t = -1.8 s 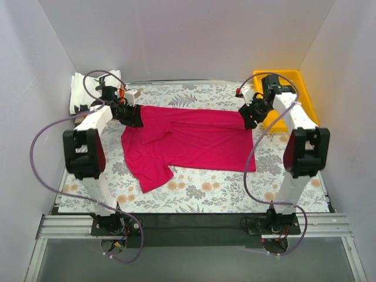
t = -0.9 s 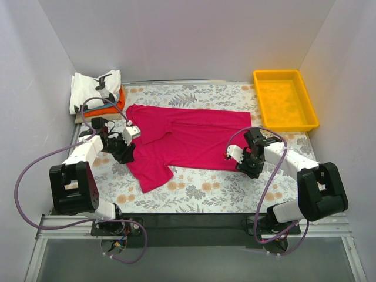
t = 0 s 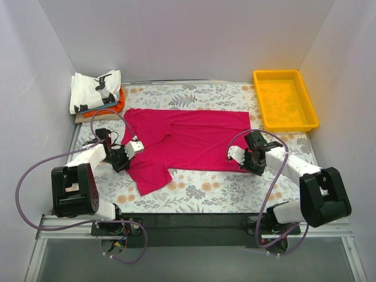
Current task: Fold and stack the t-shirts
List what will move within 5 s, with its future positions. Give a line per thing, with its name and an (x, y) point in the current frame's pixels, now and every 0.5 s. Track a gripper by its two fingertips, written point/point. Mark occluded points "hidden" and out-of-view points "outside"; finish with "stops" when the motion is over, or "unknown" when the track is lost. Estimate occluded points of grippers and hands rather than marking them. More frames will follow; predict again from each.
magenta t-shirt: (183, 143) (180, 145) (182, 141) (184, 137) (184, 135) stops
robot's left gripper: (129, 167)/(129, 169) (127, 158)/(127, 159) (131, 138)/(132, 139) (133, 131)/(134, 132) (130, 133)/(131, 134) (129, 134)/(130, 134) (125, 128)/(130, 132) (146, 161)/(150, 166) (149, 159)/(151, 161) (154, 134)/(155, 135) (153, 118)/(154, 119)
robot's right gripper: (255, 172)/(256, 171) (258, 164)/(259, 163) (254, 143)/(254, 142) (254, 136)/(254, 136) (252, 134)/(252, 134) (251, 131)/(251, 131) (246, 131)/(250, 123) (243, 134)/(246, 131) (243, 139)/(245, 135) stops

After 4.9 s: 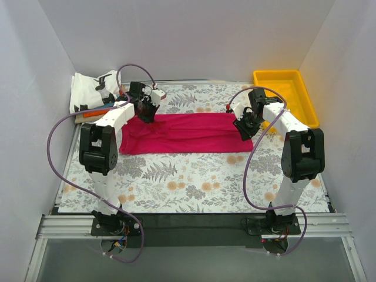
robot's left gripper: (153, 121)/(154, 122) (154, 113)/(157, 115) (142, 109)/(148, 112) (156, 123)/(162, 125) (157, 122)/(161, 123) (157, 119)/(158, 120) (148, 136)/(149, 137) (146, 129)/(150, 133) (155, 123)/(160, 125) (163, 129)/(164, 129) (170, 141)/(173, 142)

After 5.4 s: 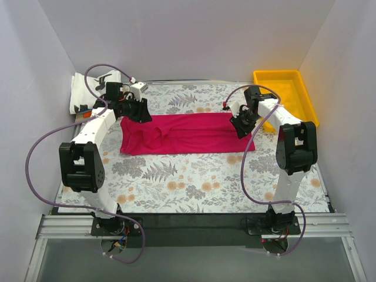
magenta t-shirt: (187, 134) (187, 134) (187, 134) (187, 134) (187, 134) (187, 134) (187, 134) (187, 134) (187, 134) (189, 147) (191, 145)
robot's left gripper: (149, 118)/(153, 120) (149, 141)/(154, 144) (150, 138)/(151, 138) (153, 113)/(155, 114) (149, 108)/(155, 111) (150, 122)/(152, 123) (161, 128)/(164, 128) (169, 121)/(173, 123) (154, 126)/(157, 126) (148, 139)/(151, 139) (171, 105)/(175, 107)
robot's right gripper: (239, 138)/(241, 136) (239, 139)/(241, 137) (239, 139)/(241, 137) (239, 140)/(241, 138) (239, 141)/(241, 138) (239, 141)/(241, 138) (239, 141)/(241, 138) (239, 141)/(241, 138) (235, 141)/(237, 139) (228, 187)/(228, 185) (228, 167)/(229, 163)

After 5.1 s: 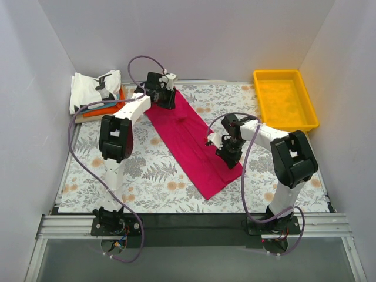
magenta t-shirt: (192, 143) (187, 146) (182, 150) (181, 150) (181, 148) (180, 148) (180, 148) (181, 149) (181, 149) (181, 148) (181, 144)
robot's left gripper: (171, 106)/(174, 107) (146, 102)/(149, 102) (156, 100)/(160, 100) (158, 93)/(166, 93) (162, 140)/(166, 153) (162, 183)/(163, 196) (162, 183)/(162, 196) (164, 198)/(162, 209) (169, 204)/(167, 212) (167, 205)/(167, 207) (169, 189)/(169, 191)
robot's right gripper: (230, 168)/(231, 165) (217, 183)/(217, 180) (203, 200)/(203, 196) (204, 166)/(206, 159) (220, 189)/(219, 178) (219, 194)/(215, 184) (210, 190)/(210, 189) (208, 206)/(206, 201) (209, 208)/(206, 200) (207, 200)/(207, 200) (206, 185)/(206, 184)

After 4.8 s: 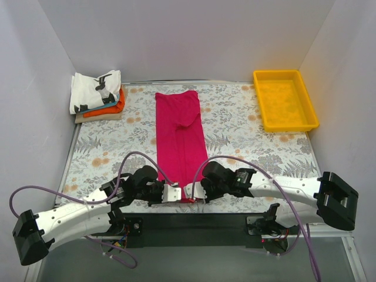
magenta t-shirt: (181, 147) (180, 137) (180, 129) (180, 129) (180, 128) (180, 128) (180, 128) (179, 128) (179, 128) (179, 128) (178, 133)
robot's left gripper: (169, 196)/(169, 198) (166, 162)/(166, 164) (165, 132)/(165, 134) (164, 127)/(166, 132) (156, 127)/(159, 133) (162, 127)/(165, 133) (161, 132)/(162, 133) (155, 127)/(158, 131) (155, 143)/(158, 151) (158, 158)/(160, 167) (159, 162)/(159, 164)
robot's right gripper: (205, 192)/(205, 191) (206, 163)/(206, 163) (200, 136)/(200, 135) (200, 133)/(200, 126) (206, 115)/(208, 106) (212, 133)/(215, 125) (214, 133)/(218, 125) (212, 136)/(216, 127) (206, 167)/(205, 159) (201, 163)/(201, 157) (201, 161)/(201, 161)

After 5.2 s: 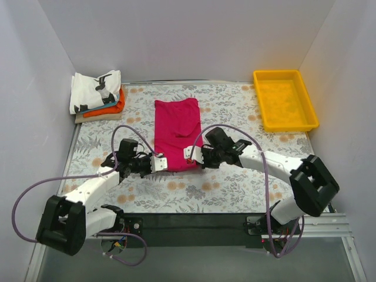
magenta t-shirt: (178, 135) (180, 150) (179, 147) (180, 145) (180, 144) (180, 143) (179, 142) (177, 139) stops
robot's left gripper: (160, 167)/(160, 169) (156, 172)/(157, 174) (155, 143)/(156, 145) (157, 129)/(158, 131) (157, 127)/(158, 128) (151, 115)/(155, 119) (161, 122)/(164, 122) (164, 128)/(165, 127) (161, 125)/(163, 123) (166, 154)/(167, 151) (152, 138)/(155, 137)
robot's right gripper: (202, 164)/(202, 164) (207, 170)/(206, 169) (204, 143)/(204, 142) (204, 128)/(204, 127) (201, 125)/(201, 124) (202, 113)/(205, 105) (197, 109)/(197, 108) (193, 122)/(194, 122) (194, 115)/(197, 114) (184, 156)/(185, 156) (192, 142)/(195, 140)

